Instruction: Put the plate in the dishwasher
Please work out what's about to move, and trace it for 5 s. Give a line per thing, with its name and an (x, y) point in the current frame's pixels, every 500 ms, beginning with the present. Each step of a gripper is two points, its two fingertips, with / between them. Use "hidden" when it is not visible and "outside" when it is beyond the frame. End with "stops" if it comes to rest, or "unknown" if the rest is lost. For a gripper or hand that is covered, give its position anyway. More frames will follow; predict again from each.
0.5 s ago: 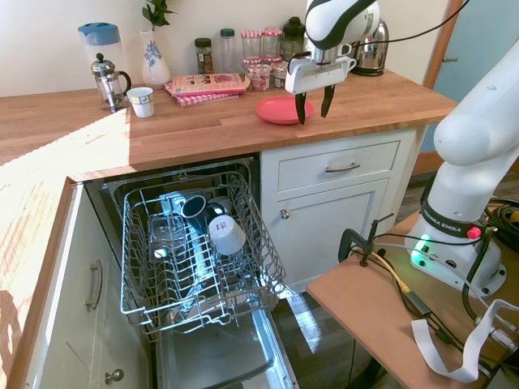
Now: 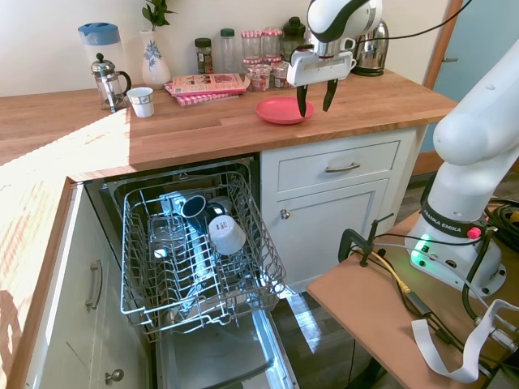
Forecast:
pink plate: (285, 110) (285, 110) (284, 110) (283, 110) (280, 110) (277, 111) (271, 111) (244, 107) (193, 106) (181, 182) (177, 229)
robot gripper: (303, 117)/(324, 111) (297, 111)/(318, 108) (291, 106)/(313, 106) (286, 109)/(310, 109) (289, 110)/(306, 109) (294, 111)/(303, 109) (292, 110)/(296, 109) (267, 95)/(269, 93) (211, 78)/(213, 76) (190, 145)/(192, 143) (184, 199)/(186, 197)

